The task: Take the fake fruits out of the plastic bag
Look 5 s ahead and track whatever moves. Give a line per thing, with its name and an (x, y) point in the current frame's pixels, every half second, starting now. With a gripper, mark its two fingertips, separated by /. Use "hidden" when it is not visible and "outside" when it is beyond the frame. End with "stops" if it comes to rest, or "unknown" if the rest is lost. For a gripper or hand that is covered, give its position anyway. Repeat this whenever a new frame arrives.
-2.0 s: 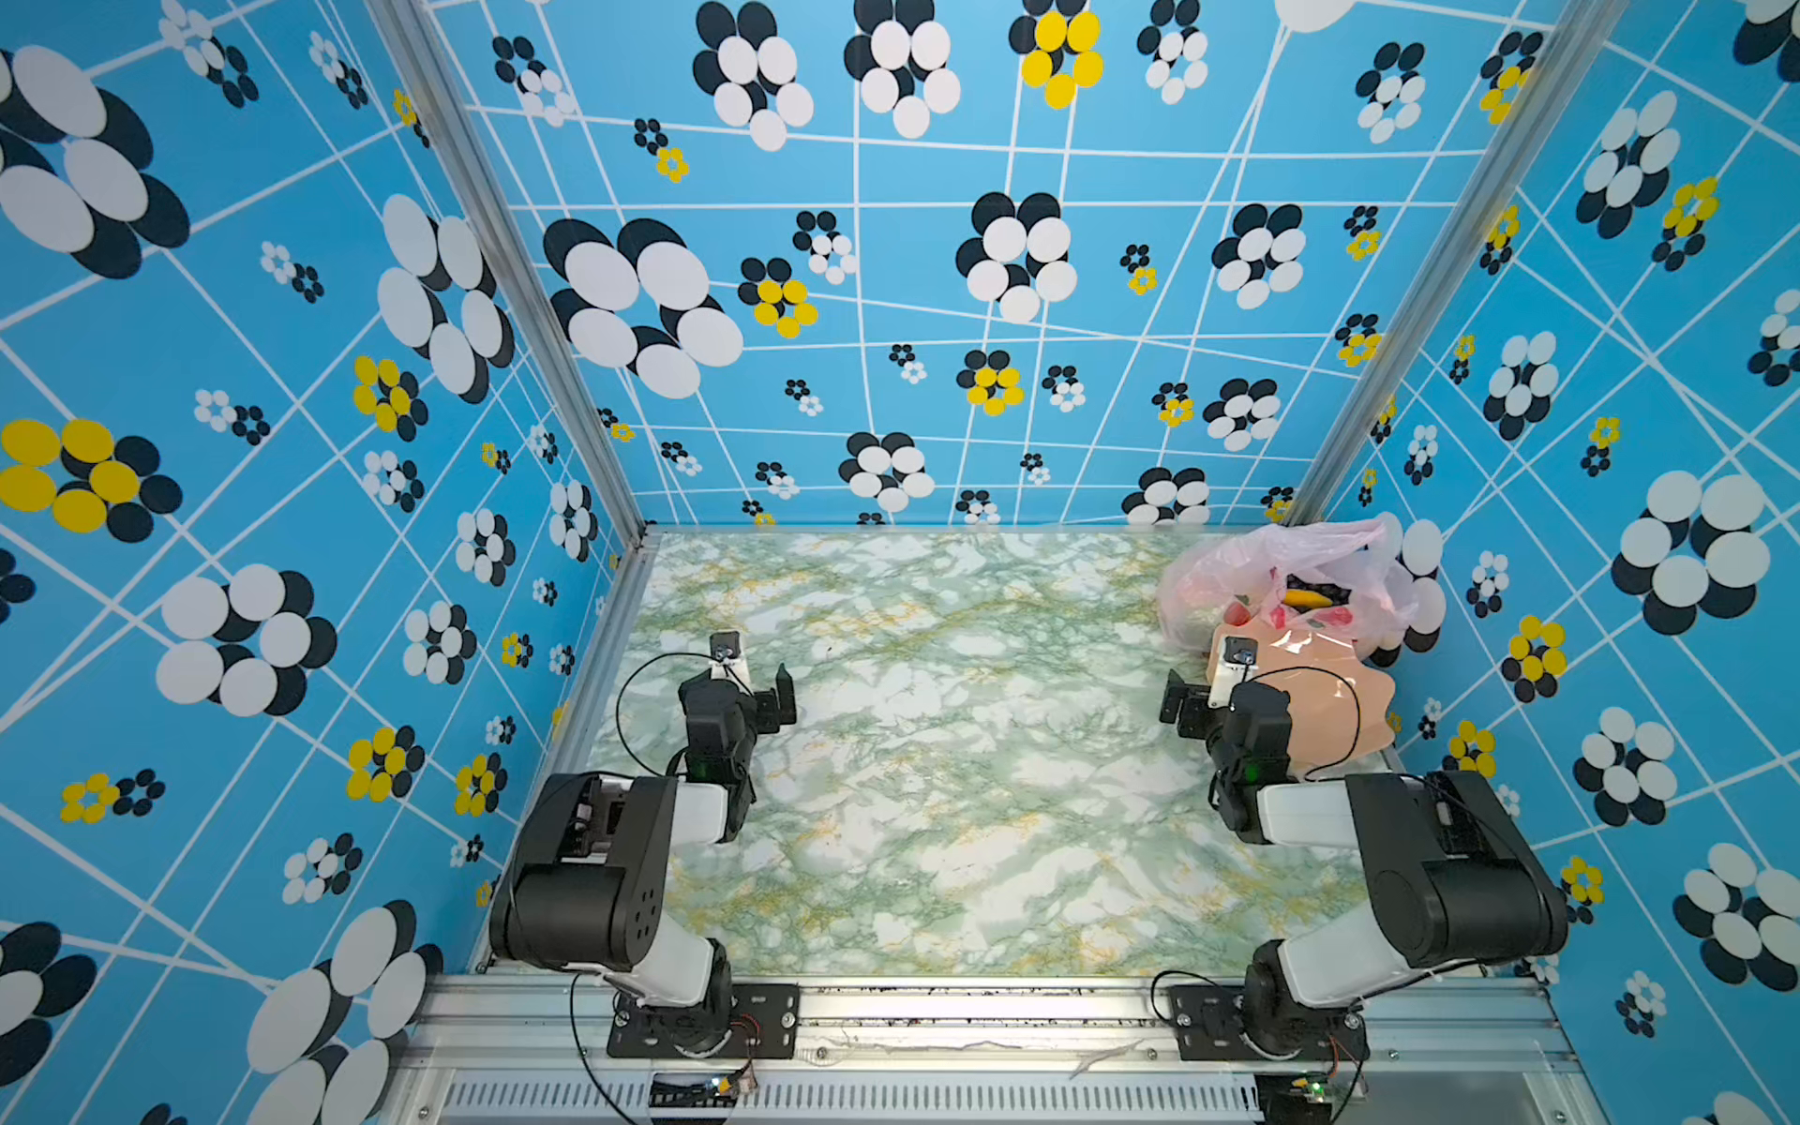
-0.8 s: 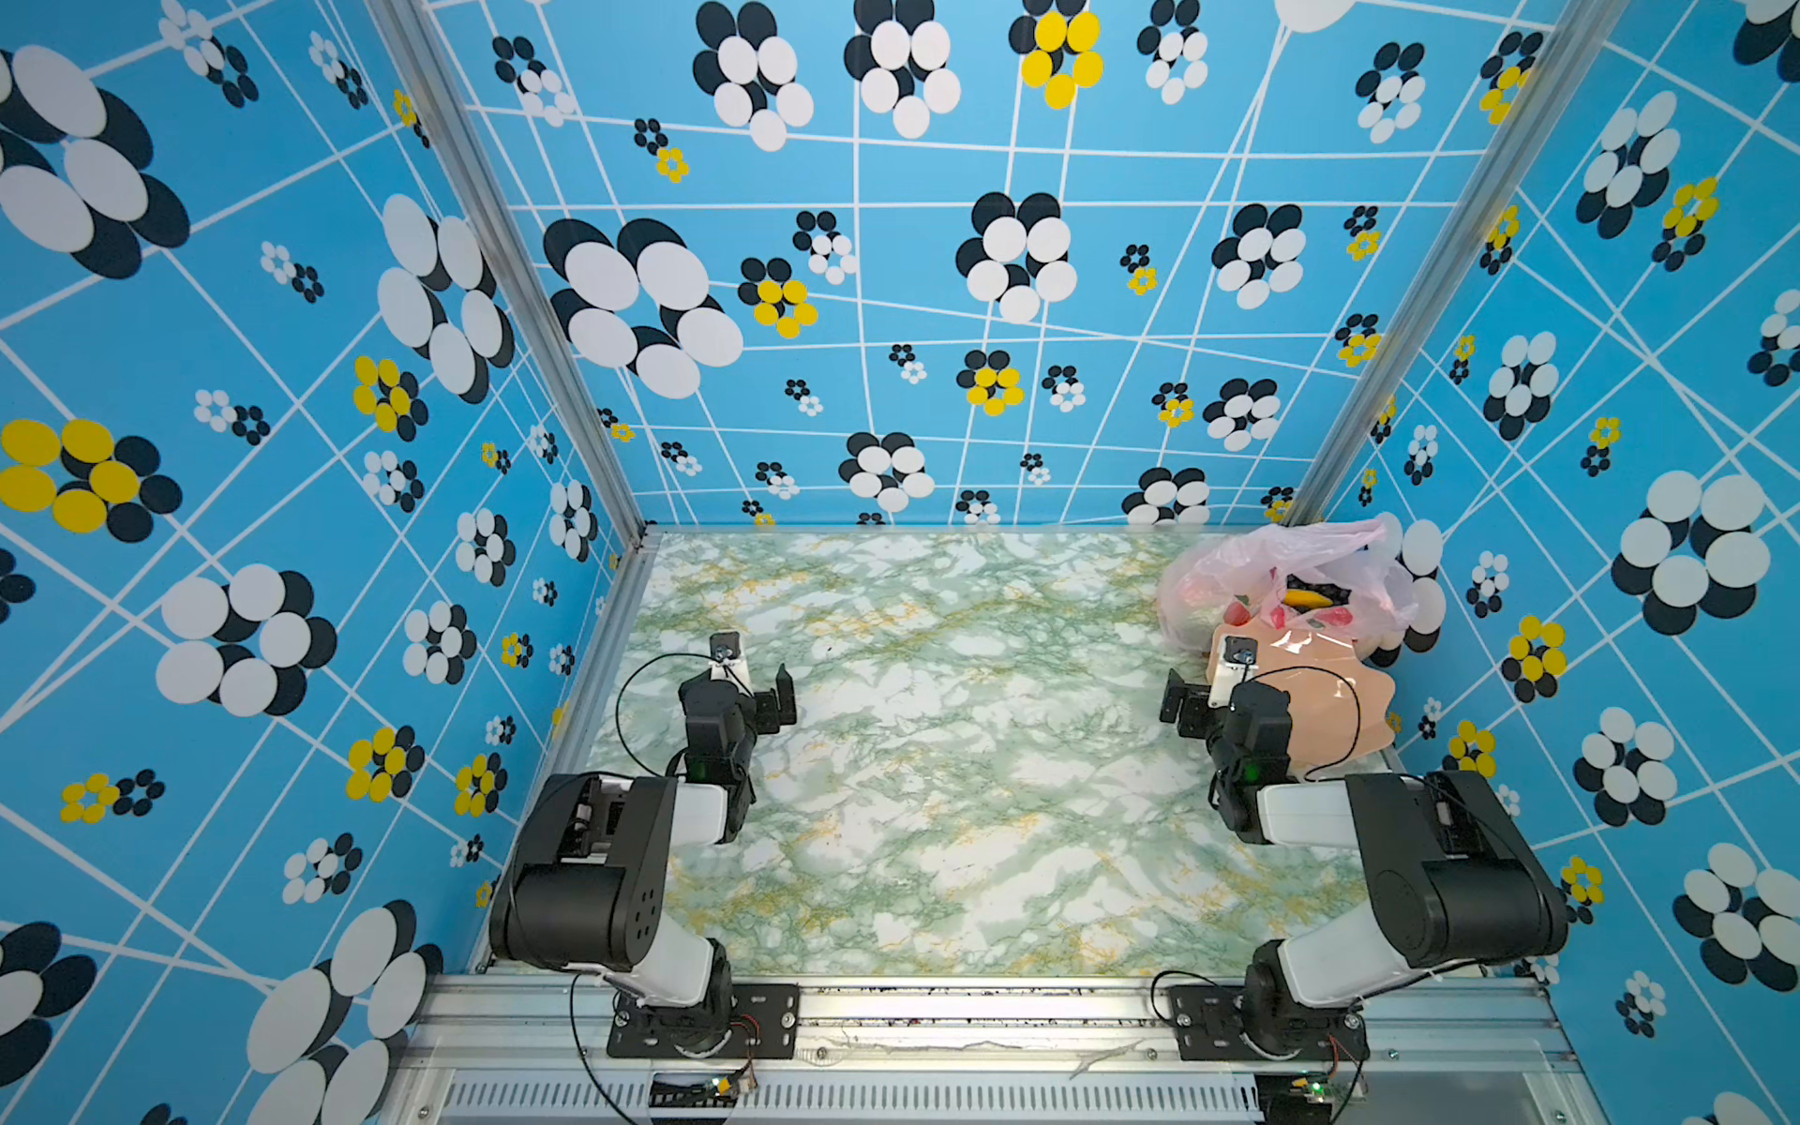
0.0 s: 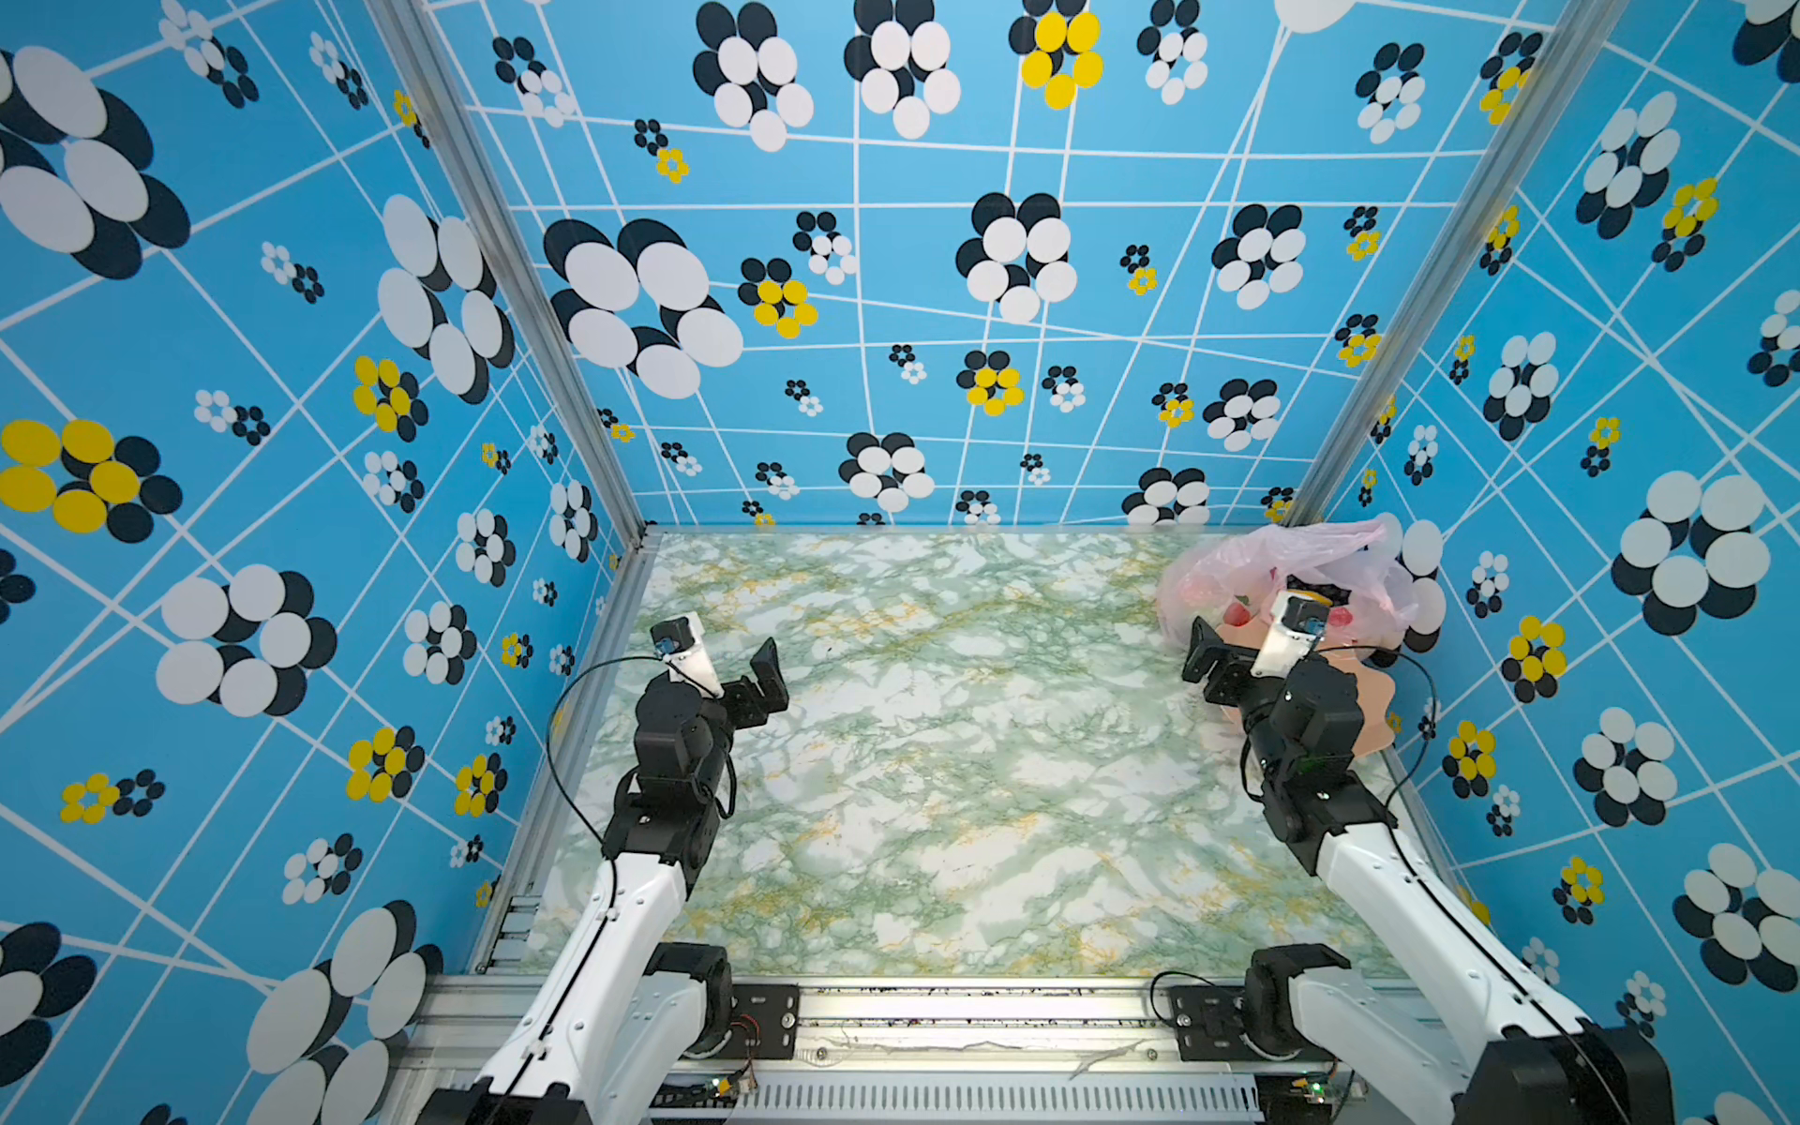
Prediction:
pink plastic bag of fake fruits: (1280, 593) (1280, 593) (1280, 593) (1280, 593) (1276, 586) (1245, 559) (1165, 563) (1043, 607) (1011, 632) (985, 655) (959, 678)
robot's left gripper: (702, 652)/(773, 642) (706, 696)/(767, 673) (736, 710)/(799, 698) (742, 709)/(804, 699) (742, 707)/(805, 698) (737, 708)/(800, 698) (735, 706)/(798, 697) (728, 710)/(793, 698) (727, 727)/(782, 699) (775, 716)/(838, 696) (861, 704)/(939, 692)
robot's right gripper: (1197, 621)/(1271, 634) (1245, 584)/(1317, 618) (1253, 566)/(1317, 608) (1258, 516)/(1314, 557) (1254, 489)/(1279, 506) (1172, 465)/(1173, 465) (1081, 474)/(1081, 474) (944, 540)/(944, 540) (852, 683)/(854, 681) (906, 731)/(968, 684) (1011, 762)/(1079, 720)

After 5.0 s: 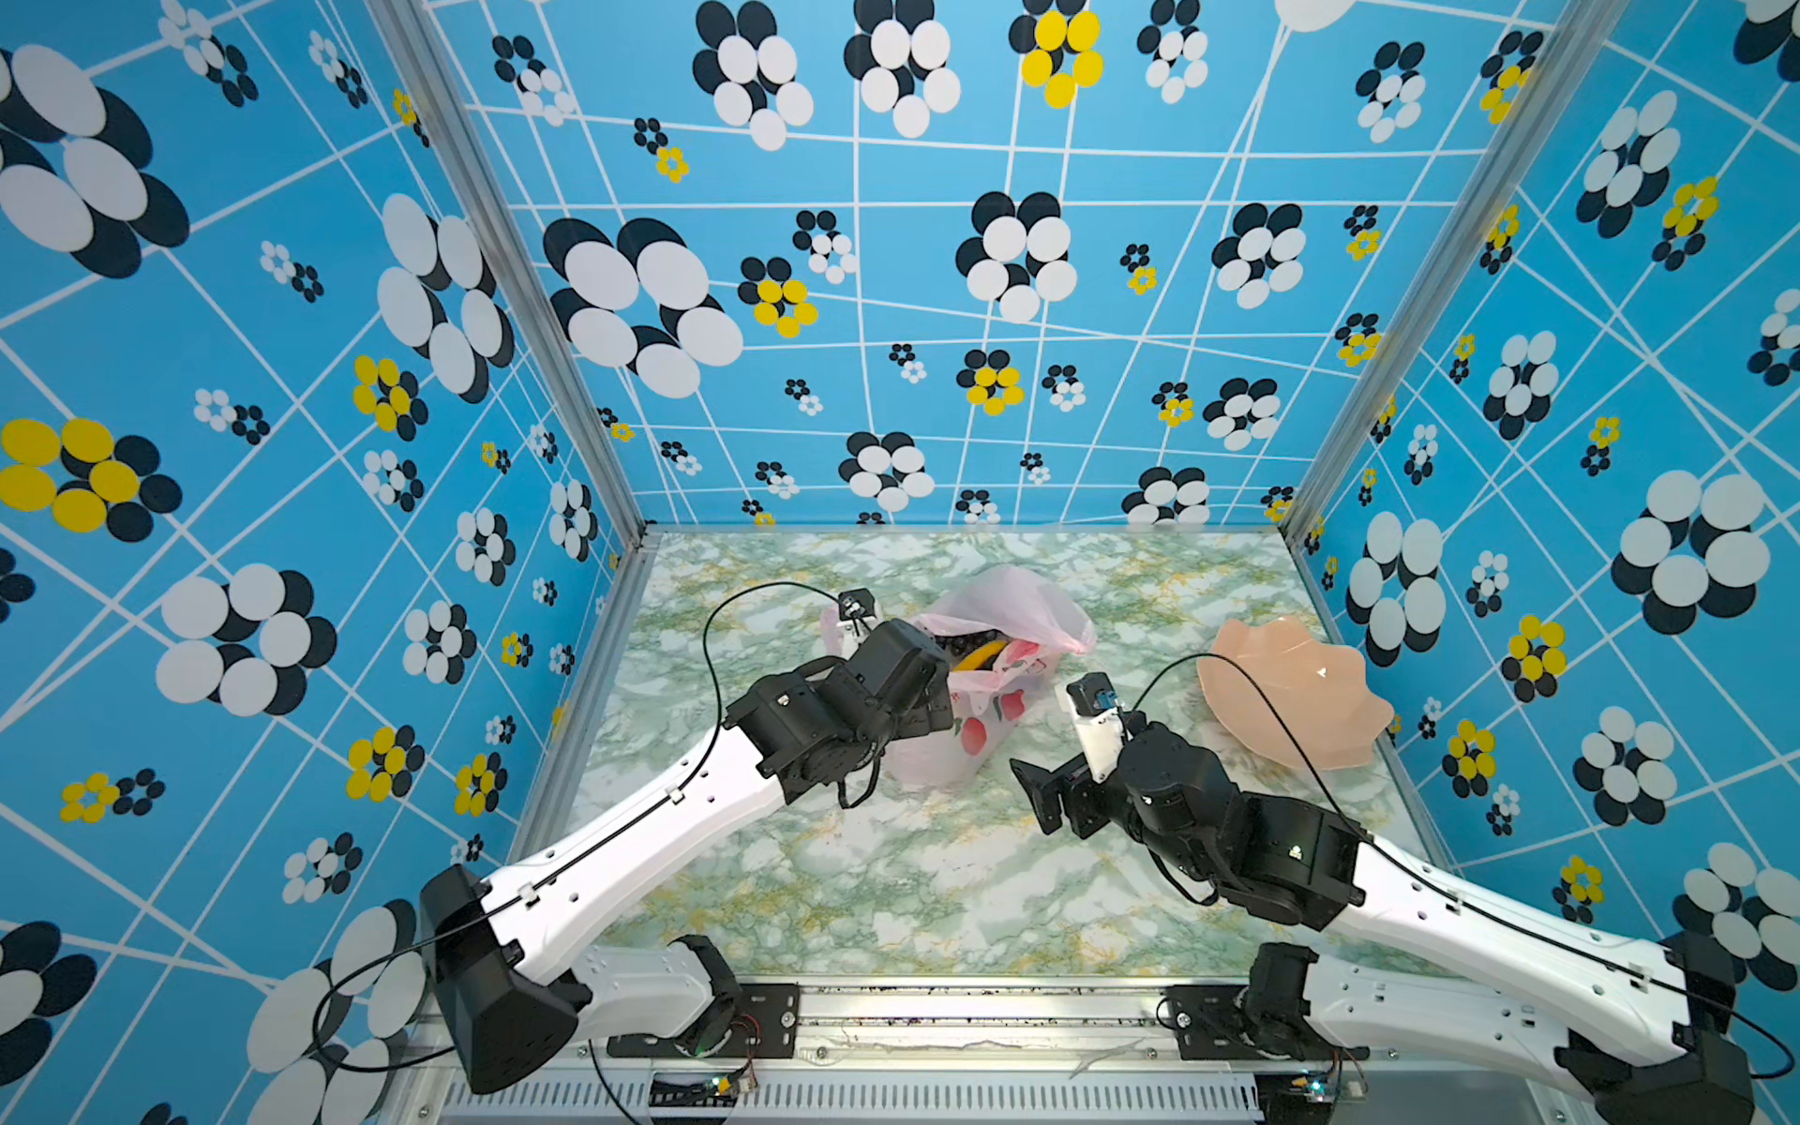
pink plastic bag of fake fruits: (959, 678) (965, 675) (959, 686) (958, 685) (956, 684) (950, 688) (946, 714) stops
robot's left gripper: (860, 700)/(938, 687) (874, 680)/(916, 668) (907, 675)/(908, 675) (906, 672)/(907, 672) (886, 650)/(887, 650) (854, 600)/(854, 600) (828, 693)/(839, 690) (754, 690)/(814, 674) (877, 666)/(932, 668) (899, 702)/(946, 701) (813, 739)/(873, 722)
robot's right gripper: (1014, 763)/(1081, 721) (1065, 721)/(1141, 696) (1030, 639)/(1098, 629) (1007, 665)/(1071, 637) (1061, 611)/(1064, 610) (1086, 580)/(1086, 580) (1066, 692)/(1066, 692) (1066, 675)/(1067, 675) (1057, 682)/(1057, 682) (1065, 683)/(1065, 683) (1059, 705)/(1059, 705)

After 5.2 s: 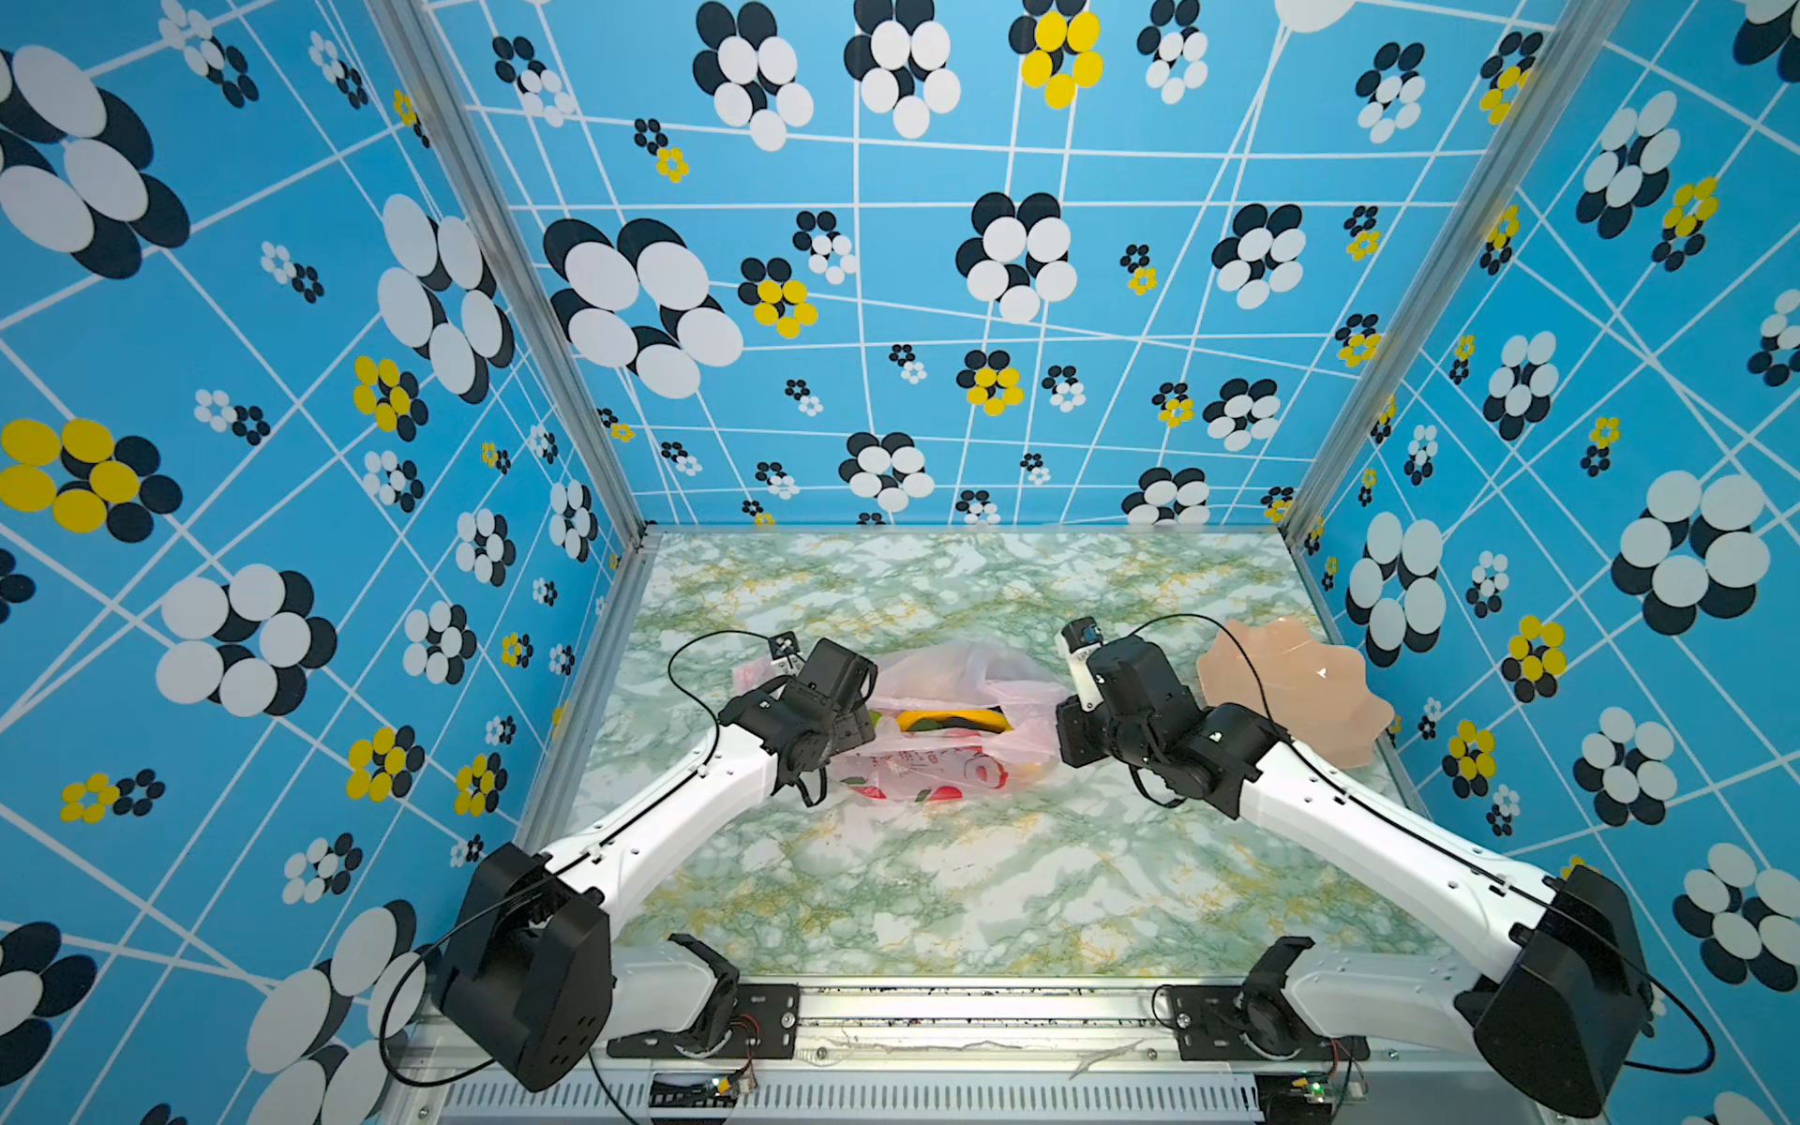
robot's left gripper: (792, 736)/(853, 714) (793, 733)/(846, 725) (825, 673)/(825, 673) (799, 631)/(799, 631) (857, 696)/(857, 696) (850, 684)/(850, 684) (841, 661)/(841, 661) (830, 664)/(831, 664) (794, 690)/(794, 690) (814, 684)/(853, 669) (815, 718)/(870, 702)
robot's right gripper: (1058, 711)/(1058, 710) (1059, 709)/(1059, 709) (1066, 646)/(1067, 646) (1049, 600)/(1050, 600) (1068, 648)/(1105, 643) (1013, 643)/(1077, 627) (963, 629)/(1033, 613) (1035, 693)/(1100, 678) (1049, 746)/(1093, 744) (1017, 700)/(1084, 689) (1022, 687)/(1061, 678)

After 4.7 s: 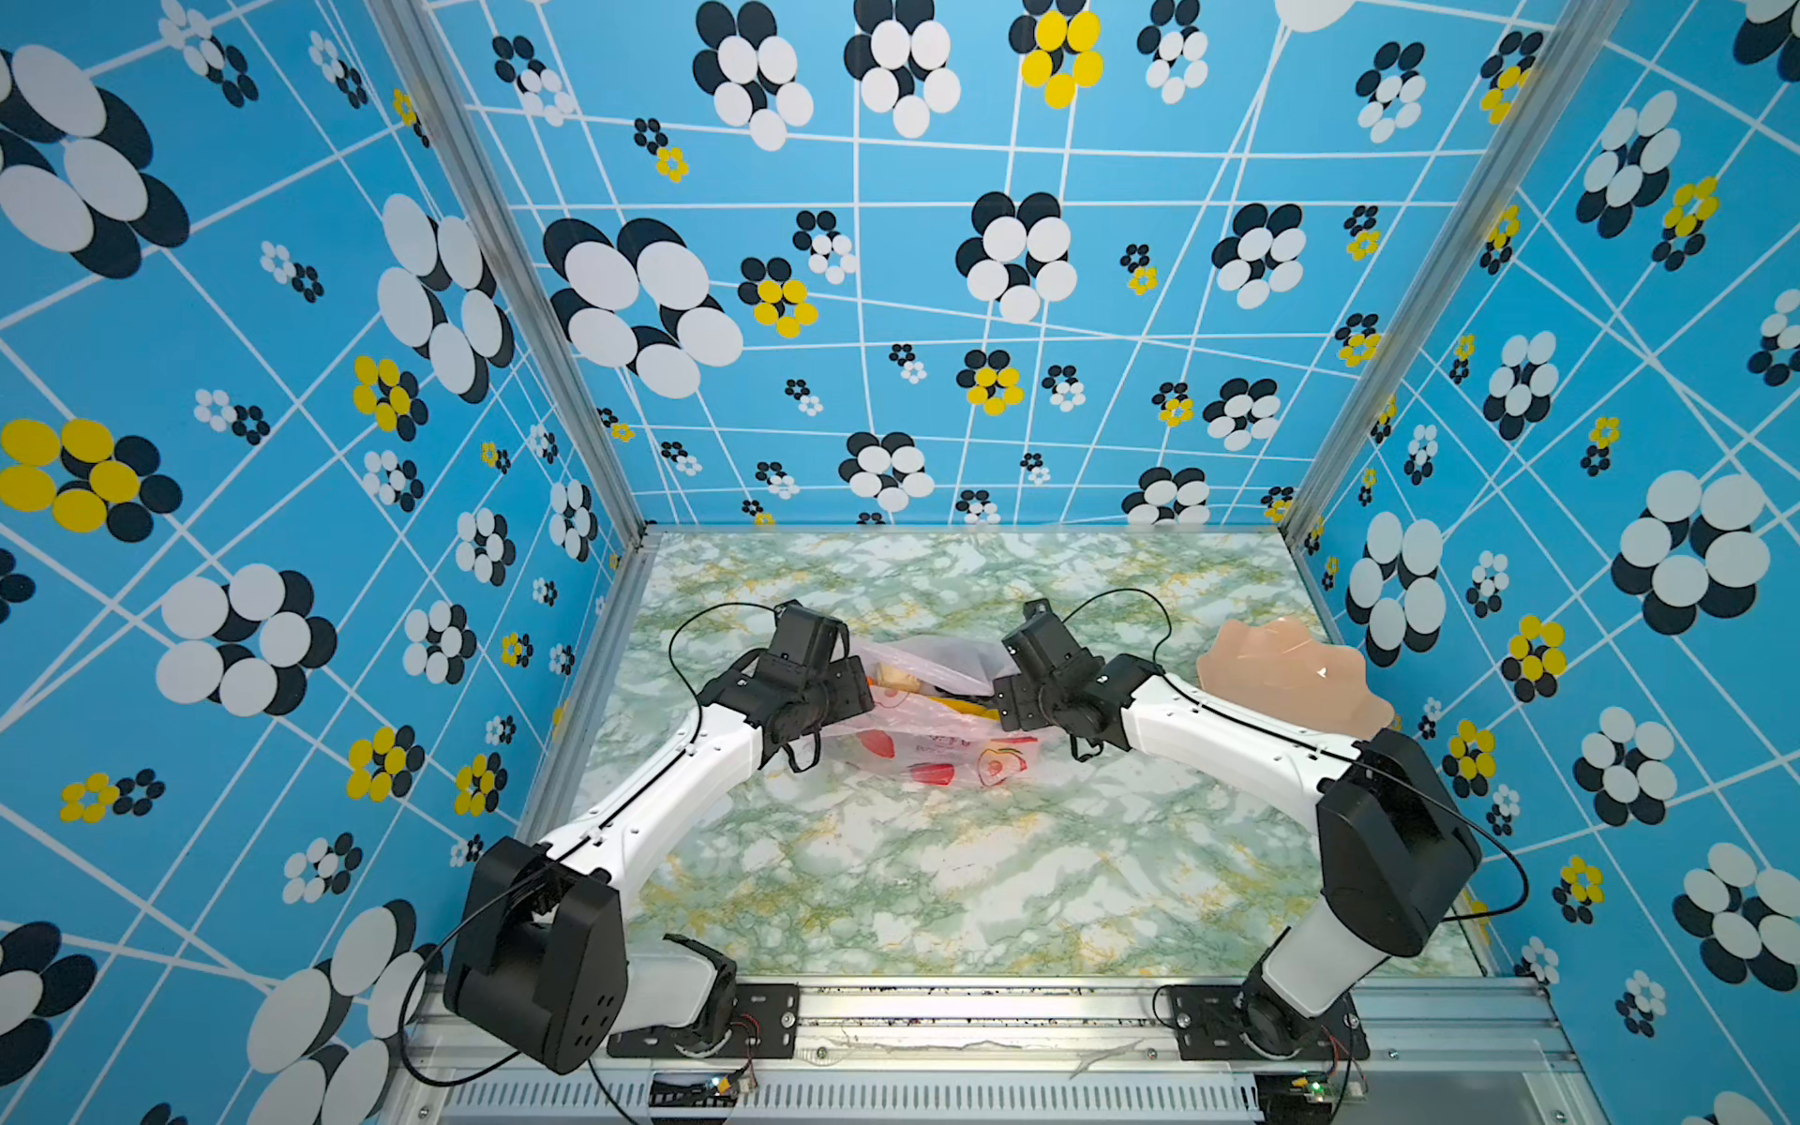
pink plastic bag of fake fruits: (925, 714) (925, 709) (909, 683) (902, 671) (911, 693) (917, 705) (915, 702) (914, 682) (924, 663) stops
robot's left gripper: (814, 699)/(864, 682) (822, 714)/(855, 702) (807, 703)/(808, 703) (803, 685)/(803, 685) (822, 741)/(822, 741) (824, 754)/(825, 754) (827, 738)/(827, 738) (825, 732)/(825, 732) (832, 723)/(832, 723) (858, 725)/(858, 725) (864, 734)/(864, 734)
robot's right gripper: (1009, 696)/(1075, 680) (1036, 680)/(1051, 677) (1023, 621)/(1023, 621) (1020, 579)/(1020, 579) (1062, 701)/(1063, 702) (1042, 691)/(1091, 682) (995, 667)/(1047, 655) (1023, 594)/(1024, 594) (994, 556)/(995, 556) (1017, 576)/(1068, 578) (981, 617)/(1028, 621)

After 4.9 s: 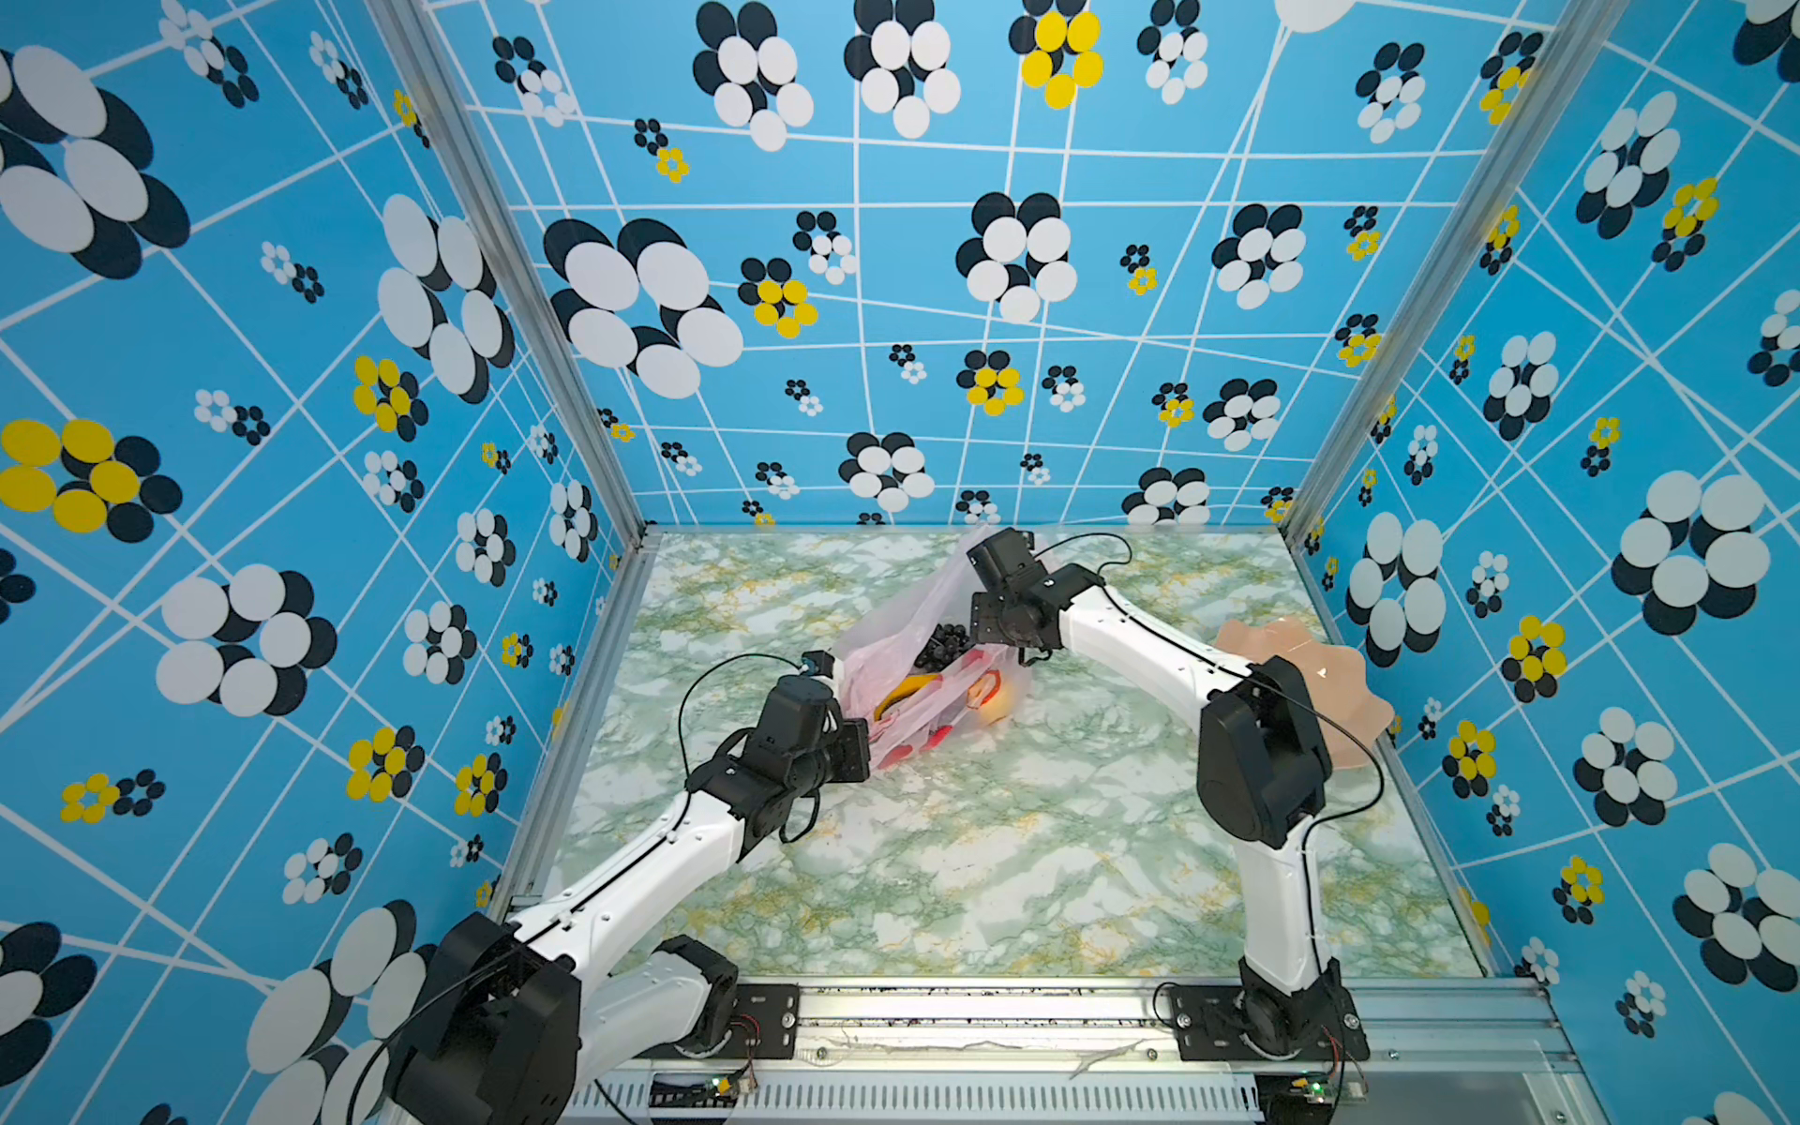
pink plastic bag of fake fruits: (928, 664) (921, 668) (925, 683) (934, 690) (932, 682) (893, 657) (882, 657) (893, 679) stops
robot's left gripper: (866, 733)/(866, 732) (835, 731)/(835, 731) (820, 759)/(820, 759) (797, 733)/(848, 724) (813, 676)/(871, 691) (760, 662)/(760, 662) (803, 656)/(803, 656) (828, 693)/(828, 693) (825, 680)/(825, 680) (824, 697)/(824, 697) (844, 696)/(844, 696)
robot's right gripper: (983, 621)/(1032, 623) (1017, 633)/(1018, 633) (1019, 719)/(1020, 719) (1030, 664)/(1030, 664) (1031, 659)/(1032, 659) (998, 617)/(999, 617) (973, 600)/(988, 600) (981, 621)/(1036, 620) (880, 673)/(923, 653) (890, 587)/(918, 580) (889, 584)/(933, 574)

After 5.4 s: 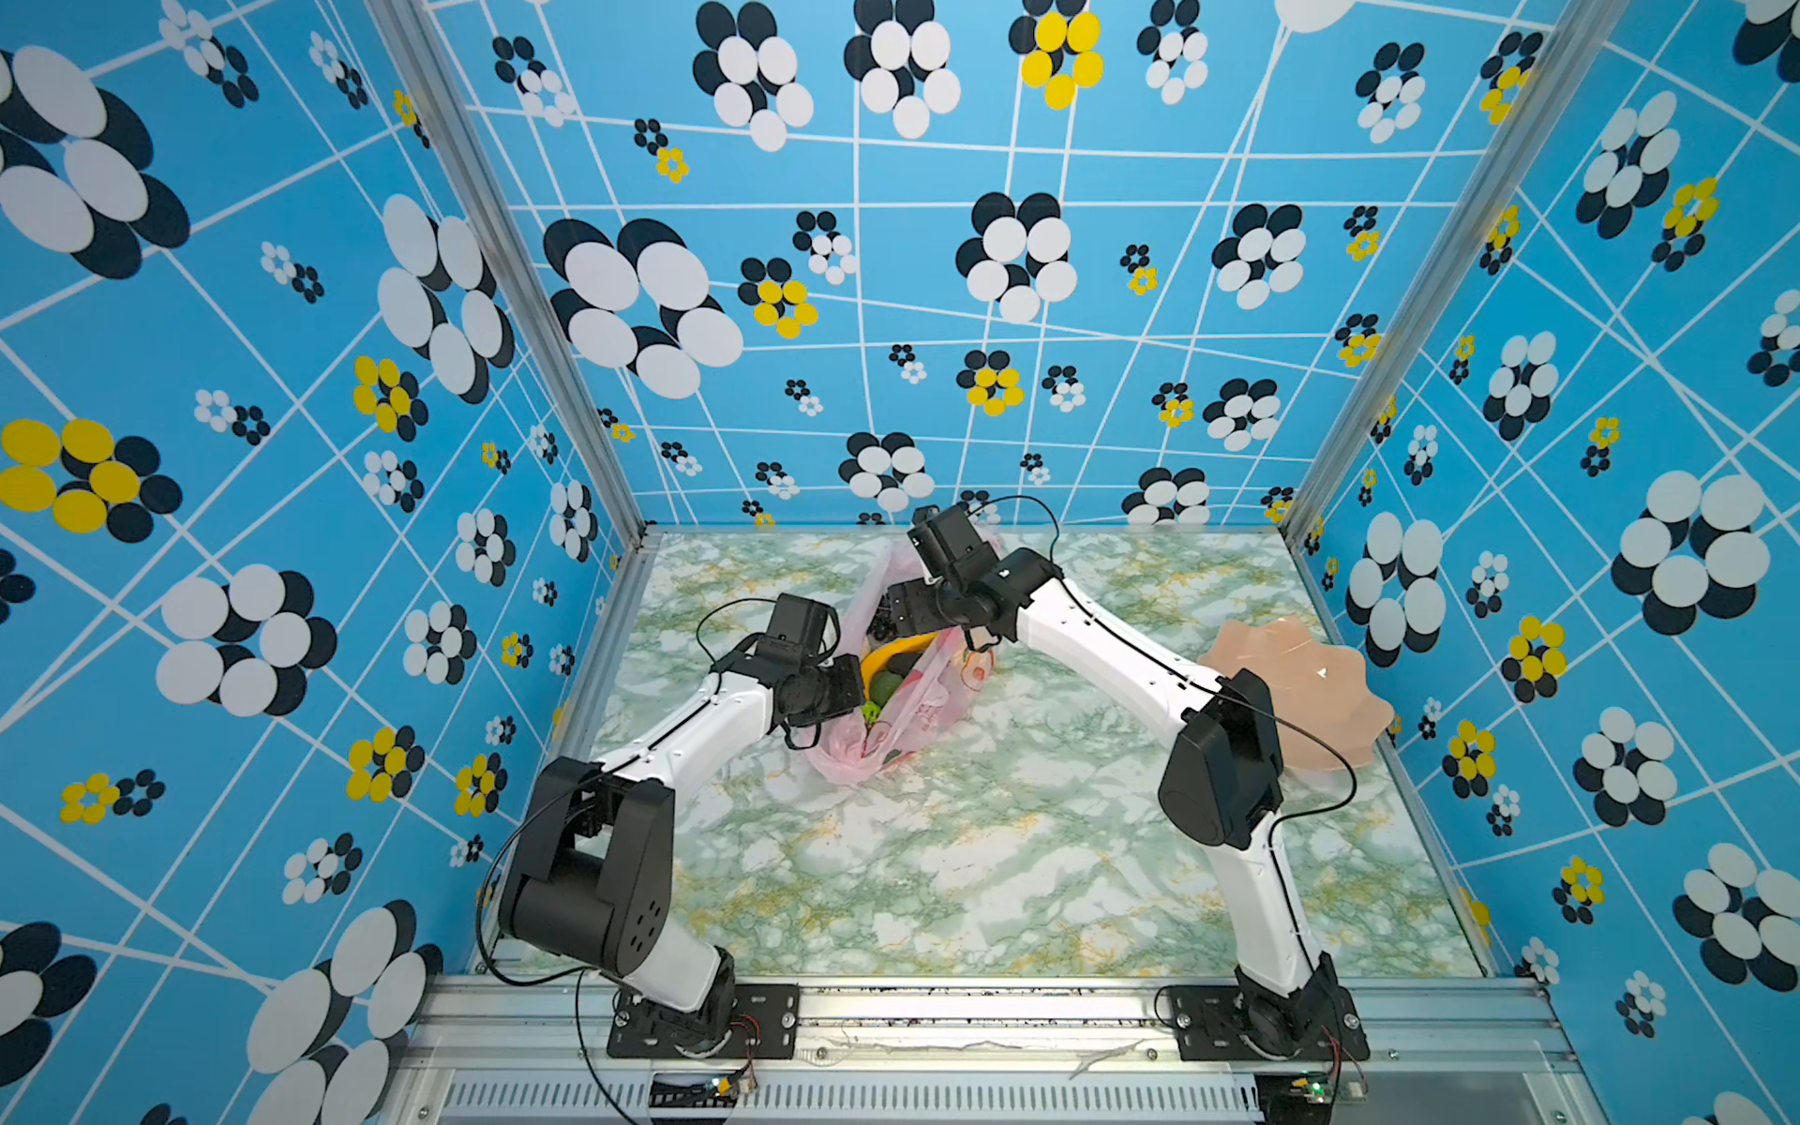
robot's left gripper: (856, 690)/(856, 690) (860, 689)/(860, 689) (855, 688)/(855, 688) (819, 693)/(819, 693) (796, 662)/(796, 662) (811, 683)/(812, 683) stops
robot's right gripper: (898, 609)/(954, 594) (919, 635)/(977, 622) (987, 675)/(1015, 668) (990, 699)/(997, 699) (953, 666)/(957, 665) (958, 678)/(1006, 676) (1043, 670)/(1106, 668) (1164, 693)/(1222, 700) (1180, 685)/(1214, 688) (1199, 676)/(1209, 676) (1209, 675)/(1210, 675)

